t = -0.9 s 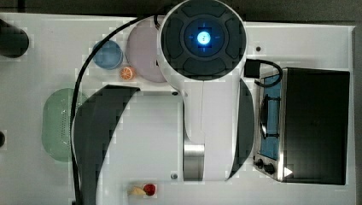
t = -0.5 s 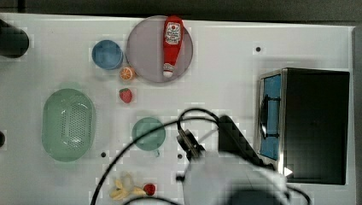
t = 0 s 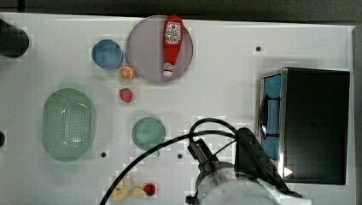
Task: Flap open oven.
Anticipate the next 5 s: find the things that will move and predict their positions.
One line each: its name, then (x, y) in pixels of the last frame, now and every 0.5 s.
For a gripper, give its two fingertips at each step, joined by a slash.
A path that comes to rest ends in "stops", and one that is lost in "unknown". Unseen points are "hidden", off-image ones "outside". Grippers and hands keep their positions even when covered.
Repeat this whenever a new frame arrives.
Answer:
blue oven door with black handle: (270, 117) (270, 117) (270, 117) (270, 117) (270, 117) (270, 117) (269, 117) (251, 116) (246, 115) (240, 114) hidden
gripper: (218, 176)/(204, 153) (220, 161)/(213, 150) (256, 132)/(246, 126) (291, 128)/(281, 126) (286, 130)/(277, 129) (280, 125)/(271, 124) (278, 122)/(268, 123) (258, 116)/(249, 117) (228, 115)/(221, 116) (219, 120)/(213, 121) (214, 114)/(207, 113)

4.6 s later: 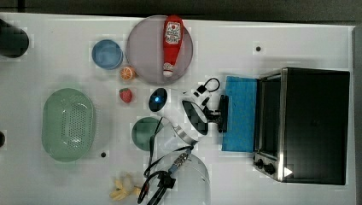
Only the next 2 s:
gripper: (220, 119)/(213, 120) (210, 109)/(203, 107) (203, 88)/(193, 80) (217, 106)/(206, 94) (206, 104)/(198, 93)

